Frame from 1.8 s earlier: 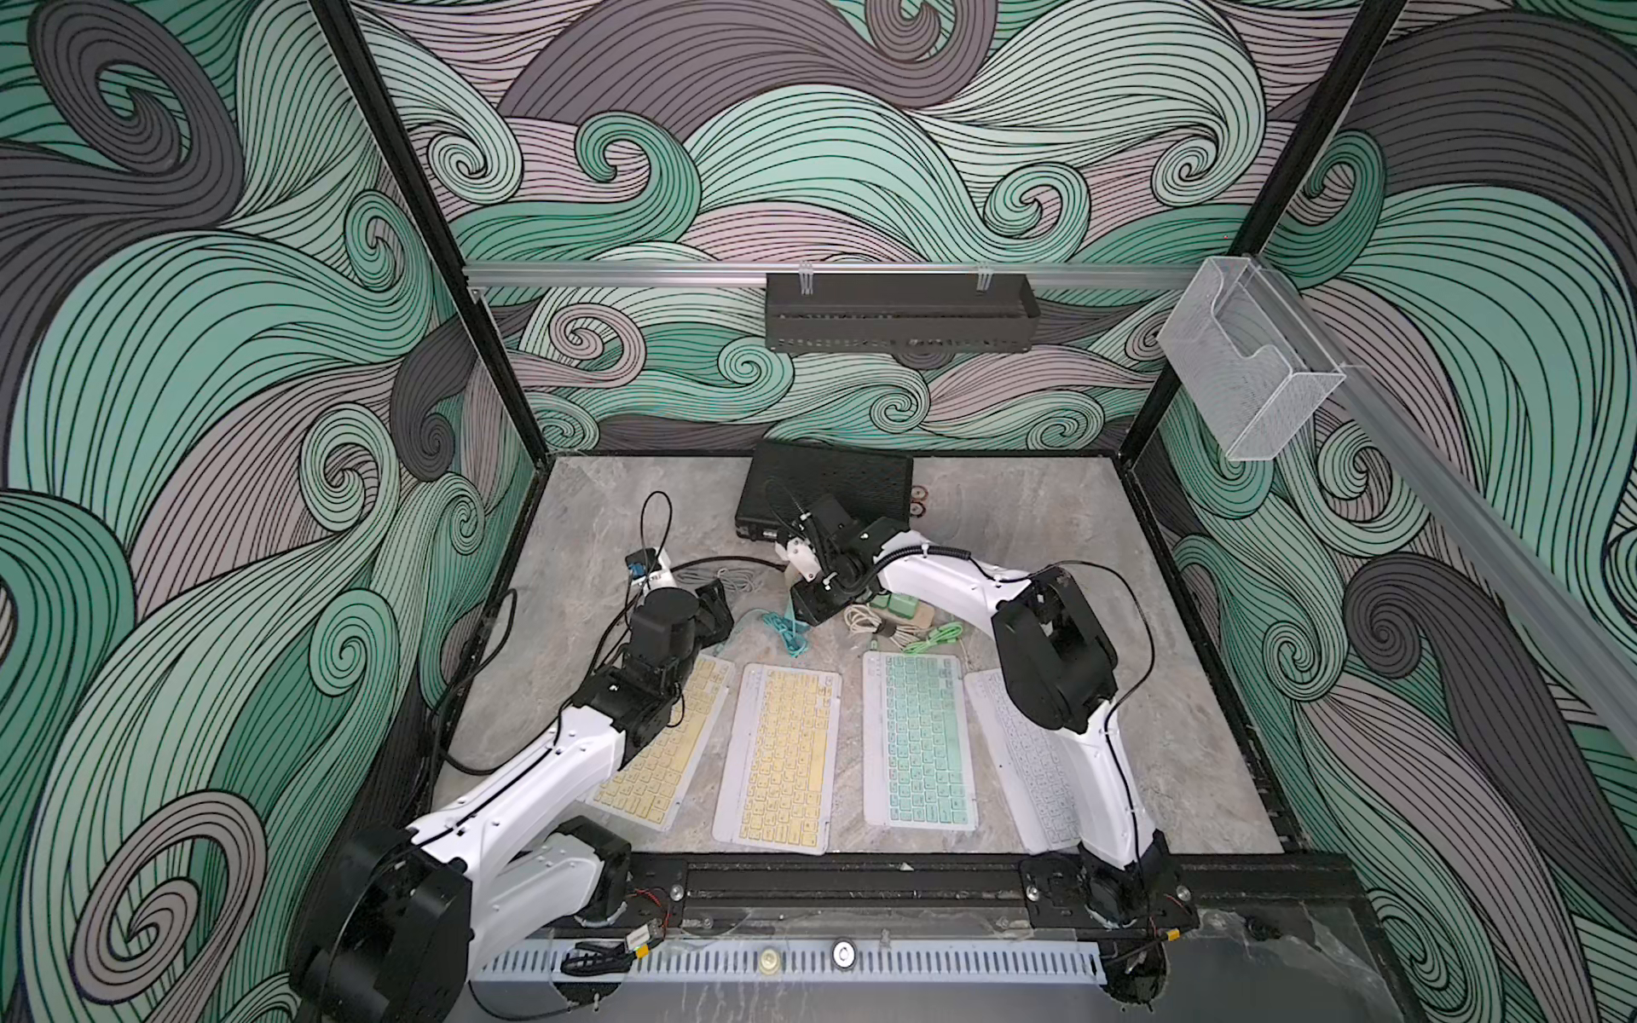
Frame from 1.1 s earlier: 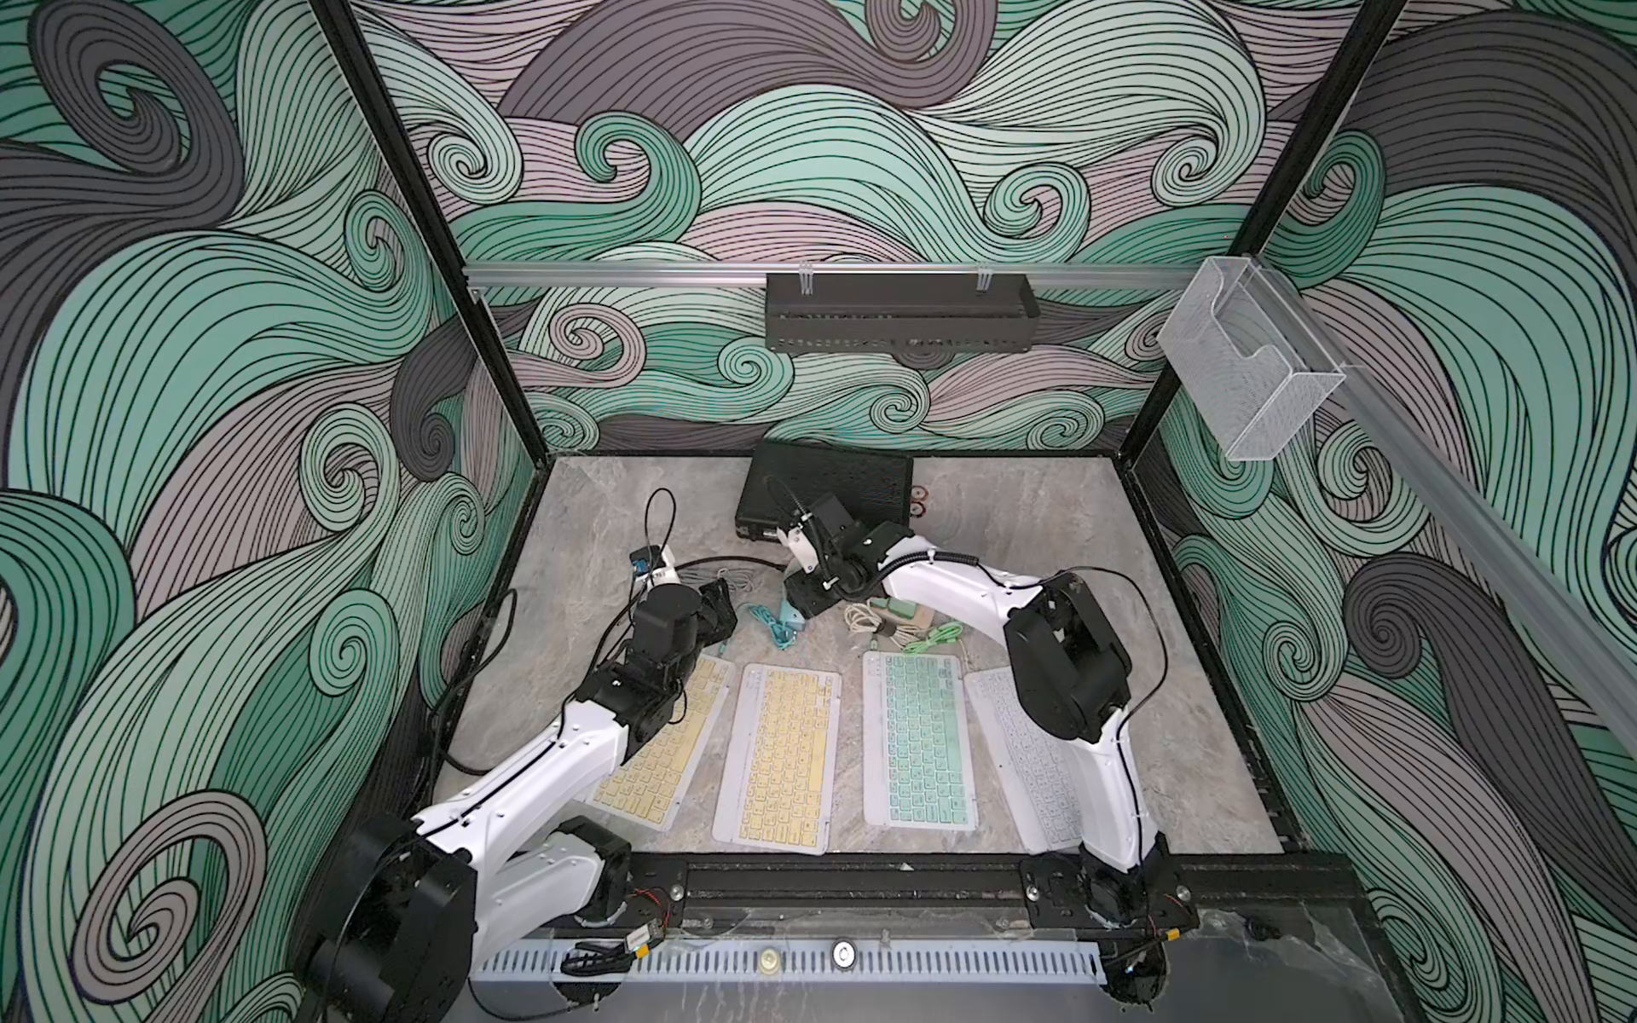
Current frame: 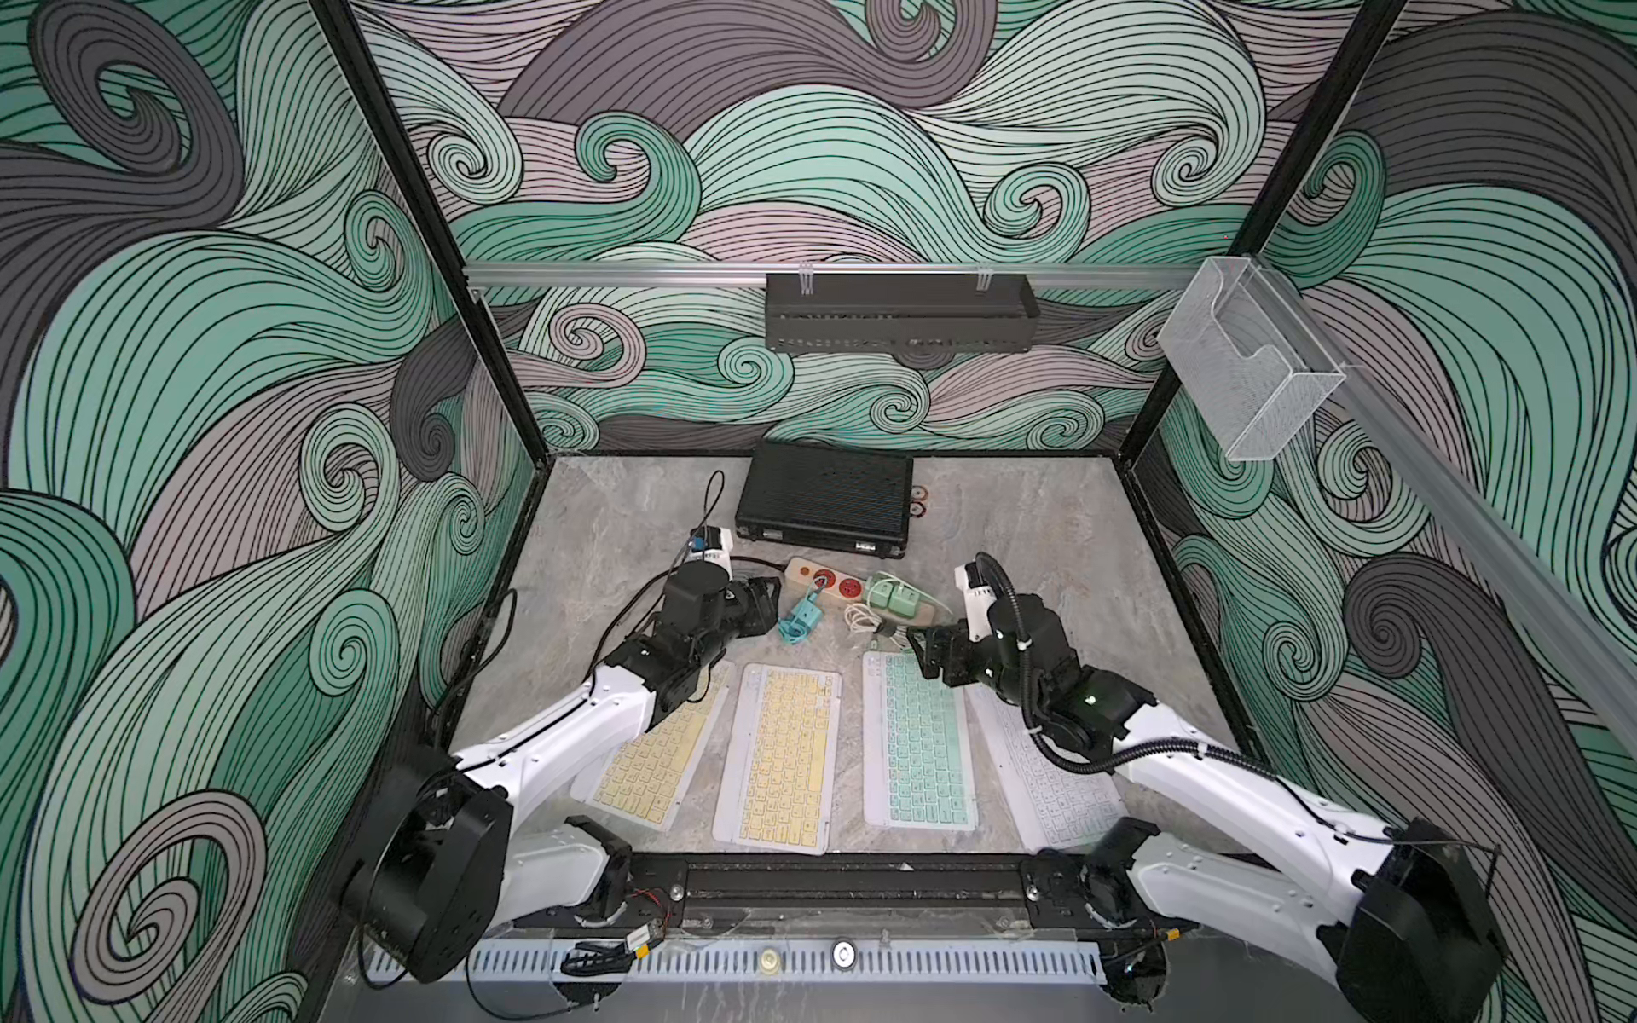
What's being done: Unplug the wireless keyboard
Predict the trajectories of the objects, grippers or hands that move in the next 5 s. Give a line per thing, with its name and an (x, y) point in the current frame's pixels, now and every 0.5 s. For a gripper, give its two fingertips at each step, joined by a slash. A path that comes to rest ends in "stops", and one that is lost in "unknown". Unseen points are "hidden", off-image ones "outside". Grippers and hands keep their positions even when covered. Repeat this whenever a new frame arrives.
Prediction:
bundled green cable: (934, 637) (934, 637) (932, 635) (927, 622) (916, 614) (902, 608) stops
robot's left gripper: (749, 588)/(779, 583) (782, 591)/(809, 589) (806, 590)/(839, 600) (815, 587)/(847, 600) (826, 593)/(851, 603) (846, 618)/(866, 627) (844, 643)/(866, 645) (847, 646)/(868, 644) (856, 647)/(873, 644) (863, 649)/(878, 646) (878, 646)/(889, 644)
robot's right gripper: (909, 630)/(957, 624) (940, 661)/(988, 663) (912, 635)/(950, 639) (932, 618)/(935, 618) (918, 609)/(921, 609) (909, 598)/(912, 599) stops

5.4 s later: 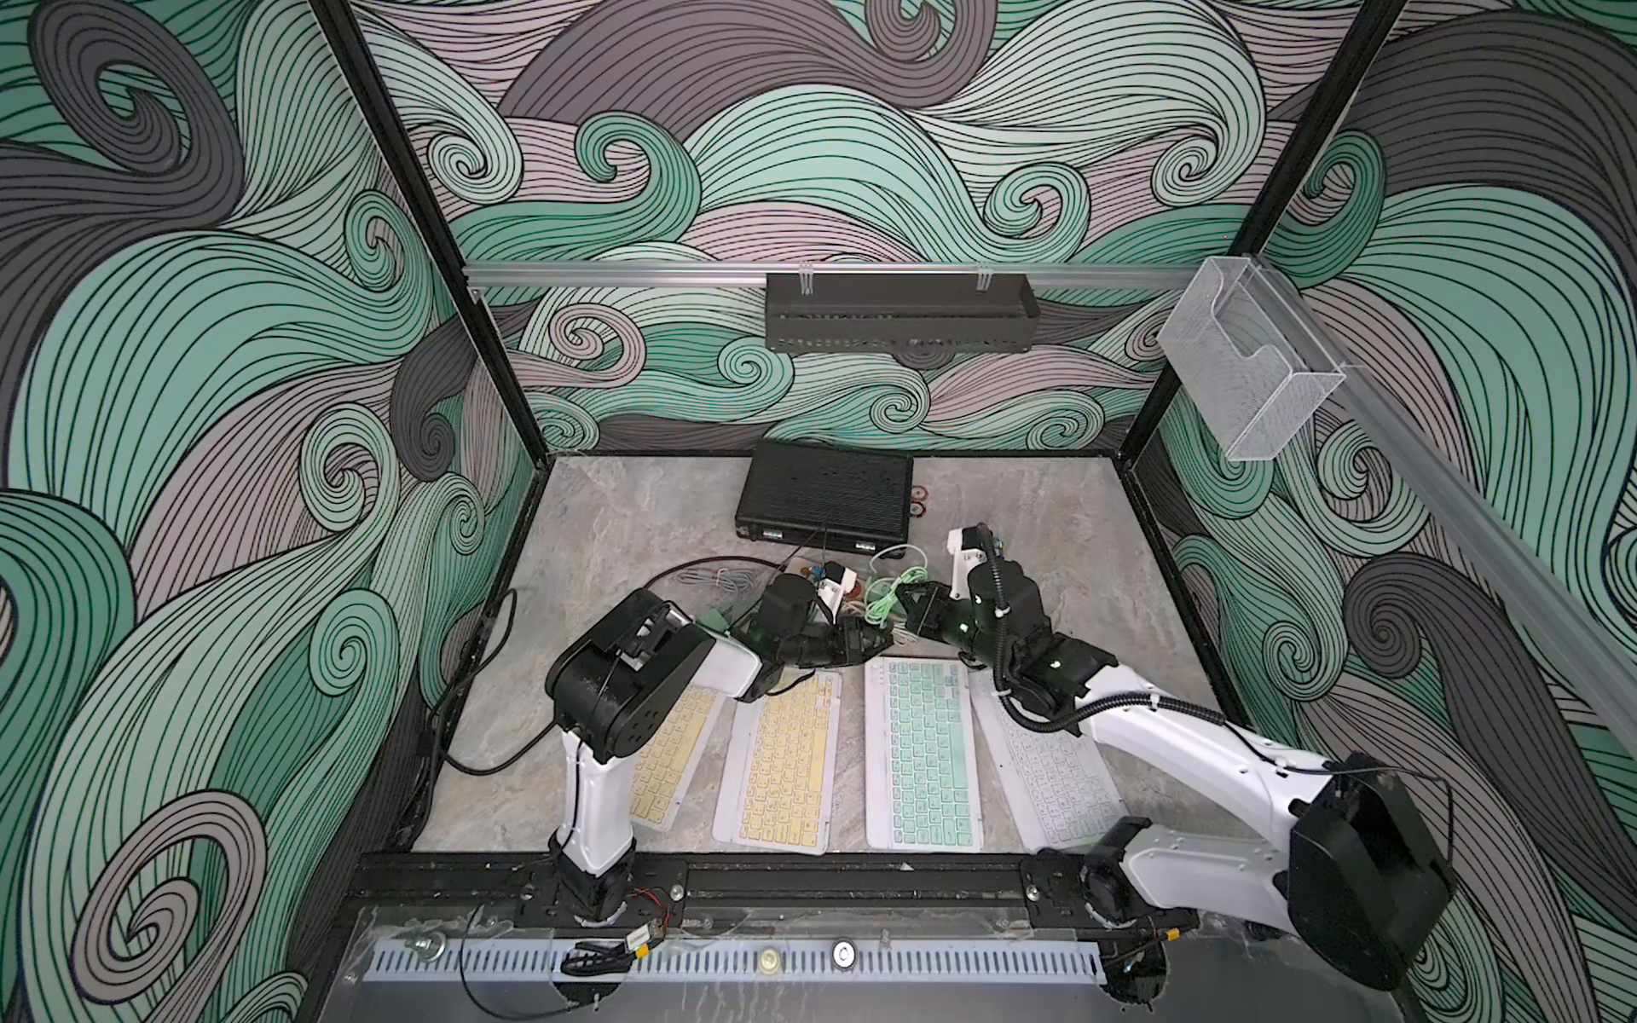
mint green keyboard: (923, 752) (921, 752) (926, 752) (924, 750) (919, 749) (911, 748) (907, 747) (904, 749) (902, 743) (901, 728) (900, 721)
robot's left gripper: (883, 644)/(893, 642) (883, 644)/(896, 643) (891, 640)/(892, 640) (889, 637)/(890, 637) (887, 631)/(888, 631) (882, 627)/(884, 628) (879, 630)/(880, 631) (876, 630)/(877, 630) (872, 630)/(873, 631) (875, 623)/(876, 624) (886, 603)/(887, 604)
robot's right gripper: (898, 590)/(900, 590) (897, 590)/(900, 591) (898, 589)/(901, 590) (904, 587)/(944, 601) (949, 632)/(997, 643) (954, 671)/(987, 671) (938, 675)/(963, 668) (941, 676)/(969, 672) (935, 701)/(963, 699) (922, 696)/(945, 693) (915, 684)/(932, 680)

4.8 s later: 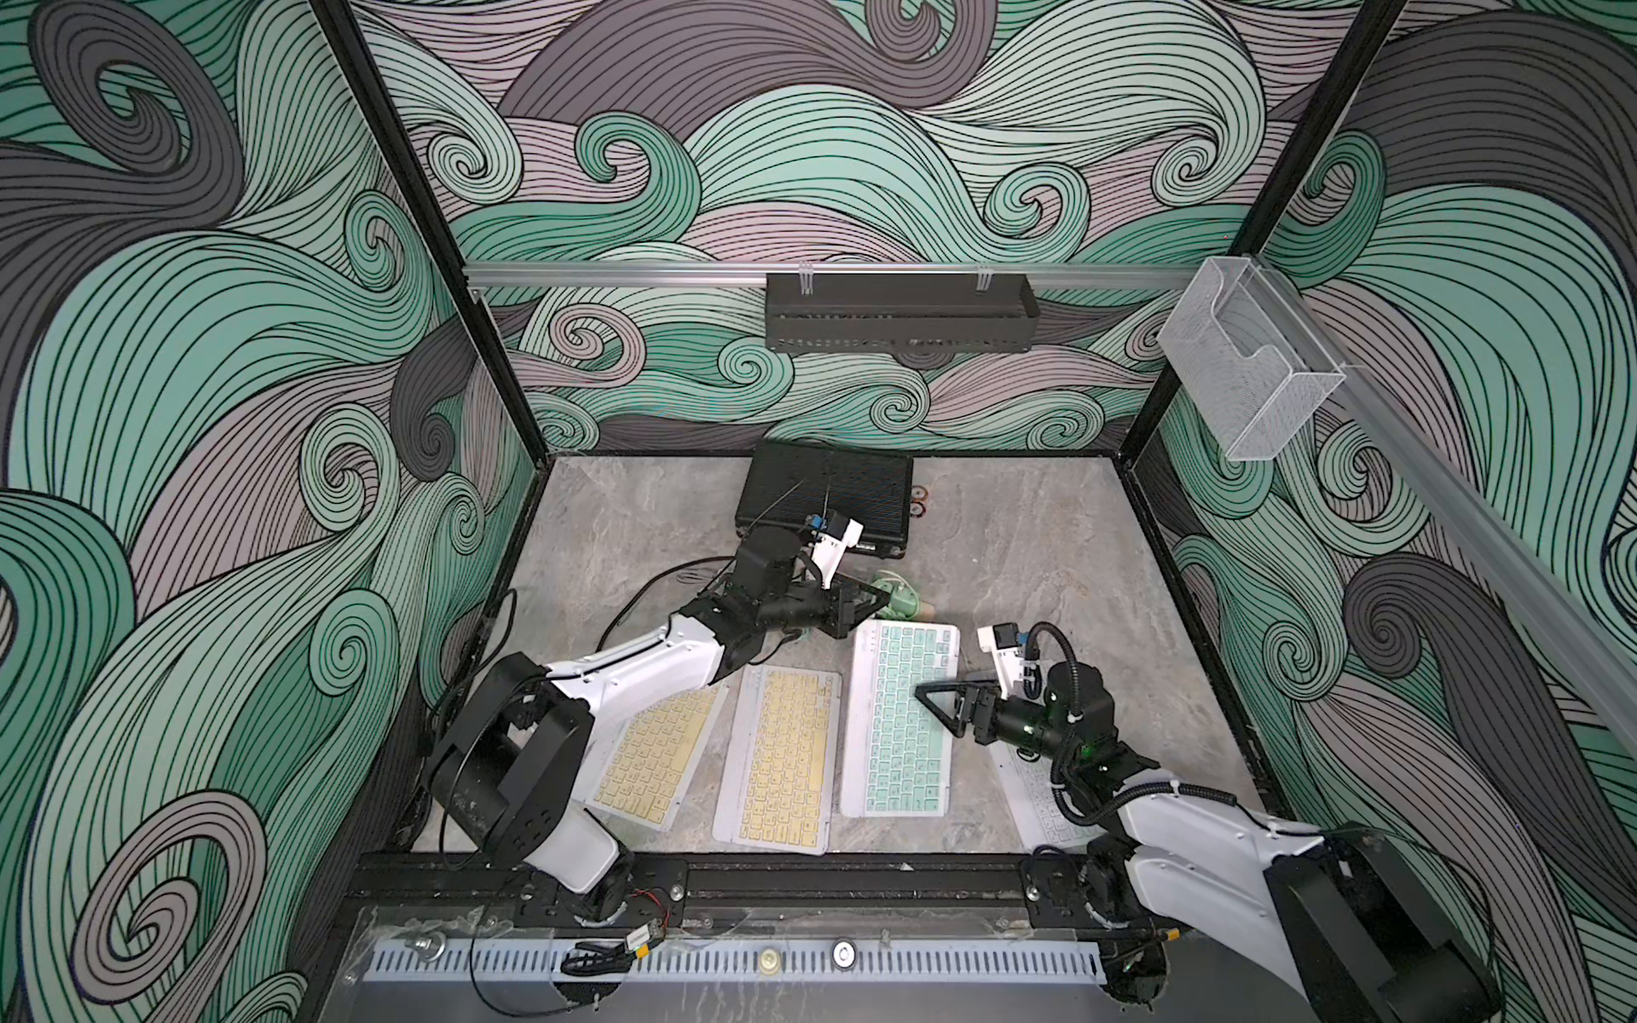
mint green keyboard: (900, 719) (900, 727) (898, 734) (895, 733) (893, 725) (891, 719) (890, 717) (889, 715) (886, 713) (878, 708) (870, 703)

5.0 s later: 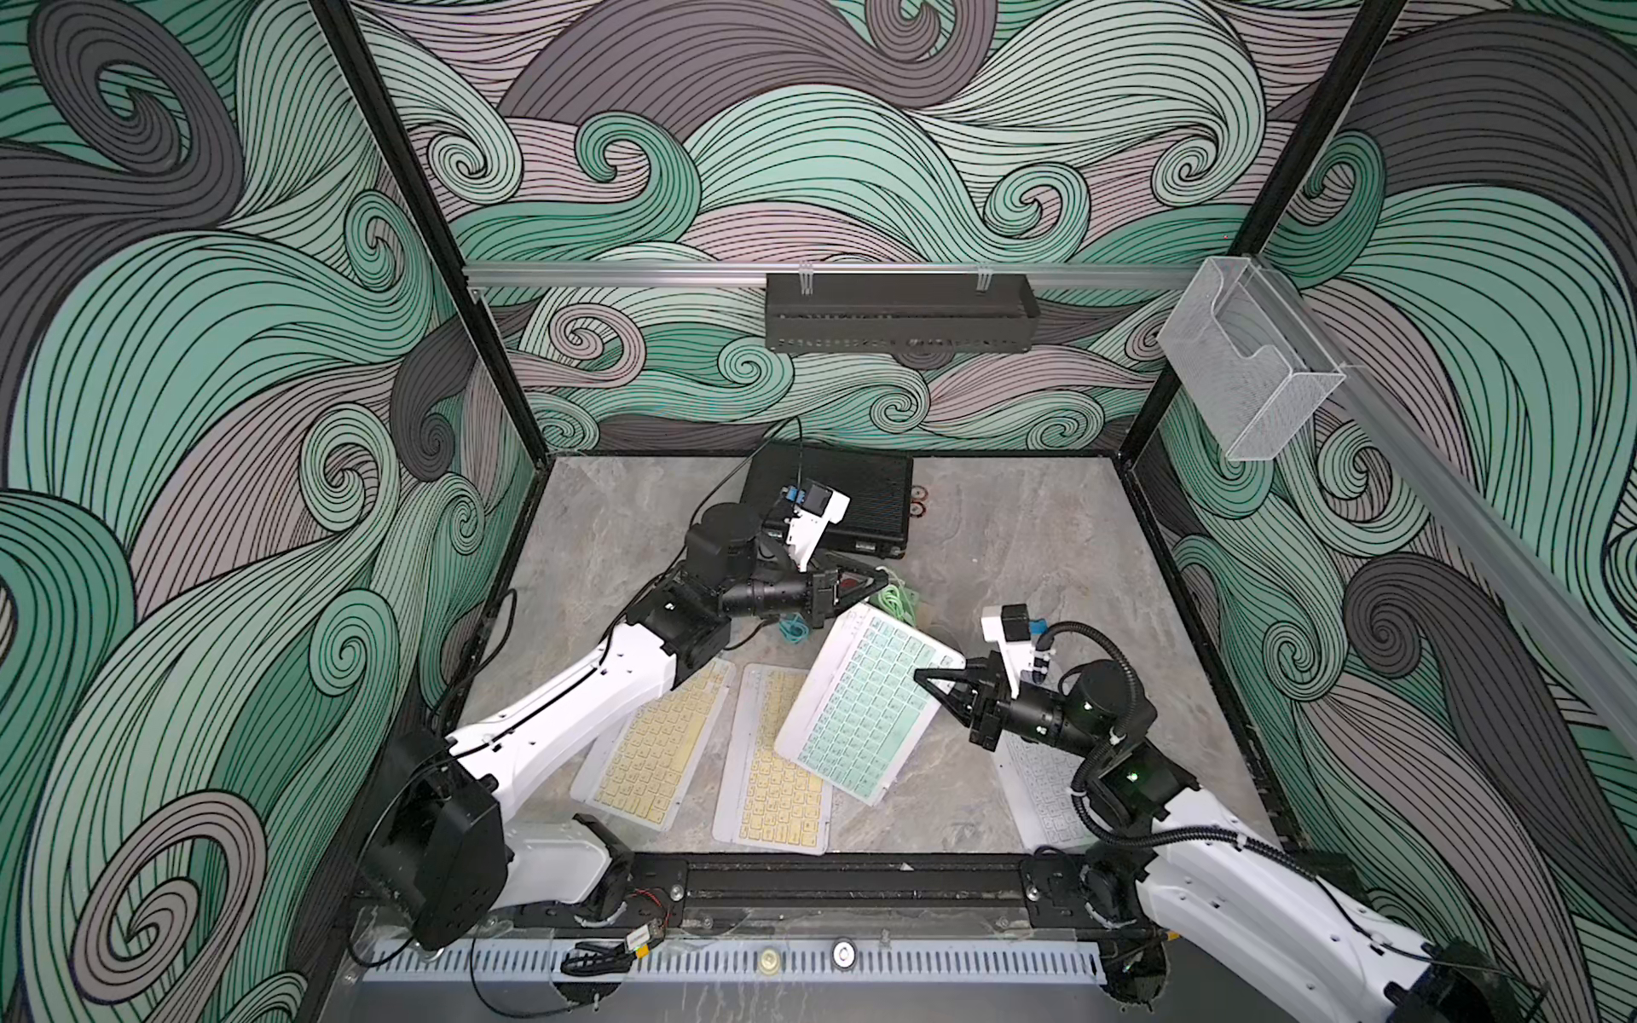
mint green keyboard: (870, 703) (866, 701) (864, 698) (861, 694) (861, 690) (868, 714) (891, 728) (922, 727) (939, 747) (901, 770) (880, 769)
bundled green cable: (893, 598) (893, 598) (894, 598) (894, 597) (893, 594) (899, 589) (891, 592) (871, 602) (853, 604) (844, 604) (839, 604)
robot's left gripper: (885, 578)/(887, 579) (884, 582)/(886, 584) (891, 576)/(892, 577) (877, 564)/(879, 565) (874, 566)/(876, 567) (908, 554)/(909, 556) (848, 572)/(849, 573) (829, 567)/(831, 569) stops
robot's right gripper: (913, 675)/(914, 673) (909, 677)/(910, 675) (910, 674)/(911, 672) (906, 670)/(908, 668) (906, 672)/(907, 670) (906, 696)/(907, 694) (934, 685)/(936, 684) (961, 681)/(964, 682) (983, 702)/(986, 702) (943, 715)/(946, 716) (921, 709)/(924, 710)

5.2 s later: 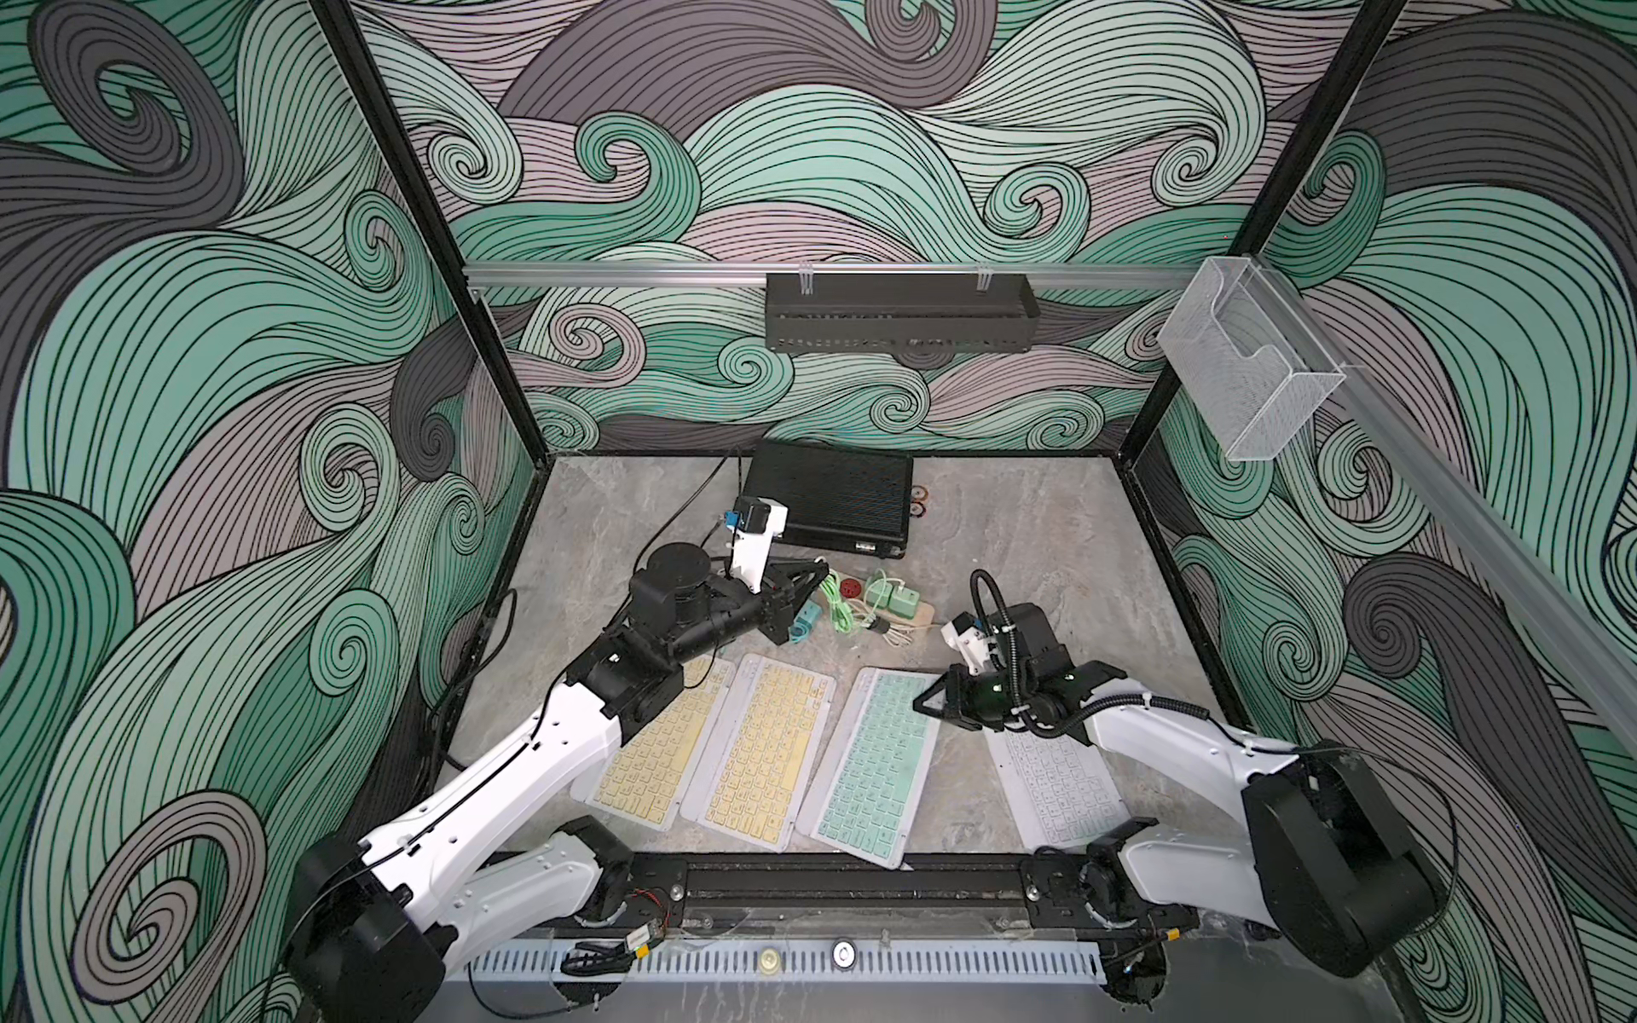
bundled green cable: (839, 604) (839, 604) (839, 605) (840, 624) (834, 655) stops
robot's left gripper: (825, 567)/(826, 568) (825, 567)/(827, 568) (825, 567)/(827, 568) (823, 590)/(826, 592) (812, 579)/(839, 600) (783, 566)/(810, 574) (783, 570)/(803, 571) (791, 579)/(809, 579) stops
robot's right gripper: (915, 706)/(920, 708) (914, 697)/(932, 702) (916, 678)/(940, 684) (939, 567)/(973, 560) (919, 503)/(945, 482) (887, 535)/(902, 518) (873, 570)/(885, 553) (866, 577)/(878, 557) (862, 598)/(877, 568) (872, 602)/(885, 572) (884, 564)/(896, 544)

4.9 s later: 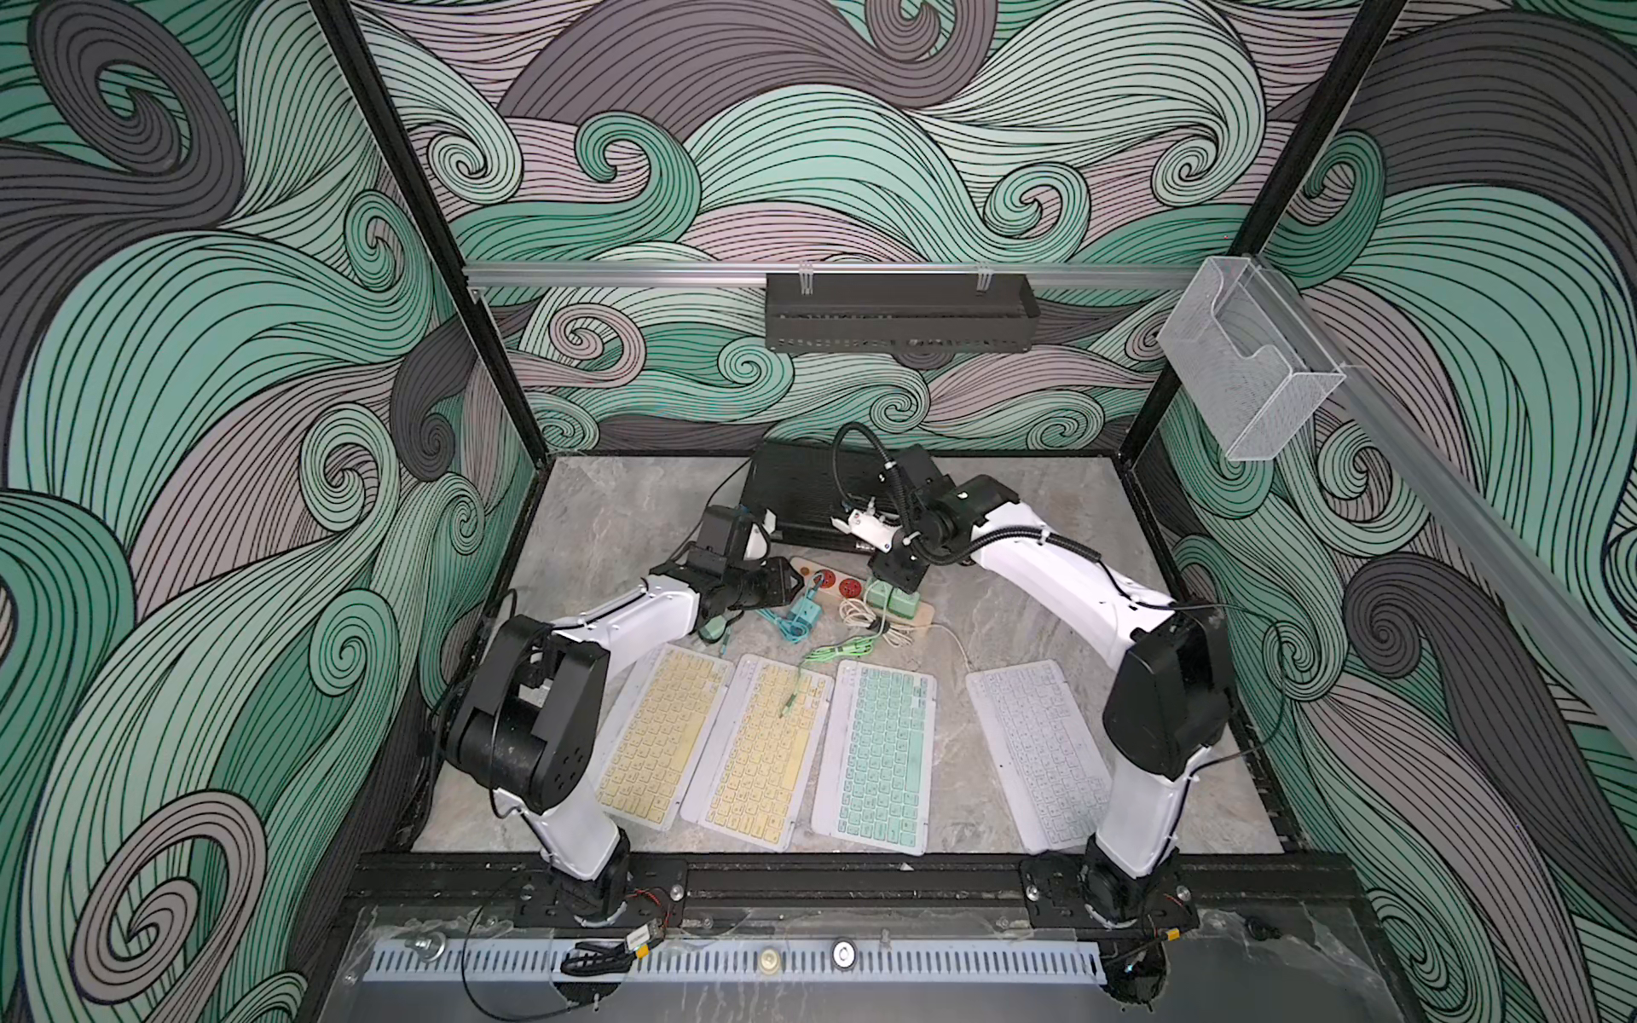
robot's left gripper: (787, 585)/(802, 583) (792, 586)/(807, 585) (796, 585)/(809, 584) (805, 570)/(818, 569) (840, 556)/(847, 555) (844, 552)/(850, 550) (845, 551)/(852, 549) (848, 551)/(854, 550) (847, 554)/(853, 552) (833, 561)/(840, 558) (815, 584)/(823, 581)

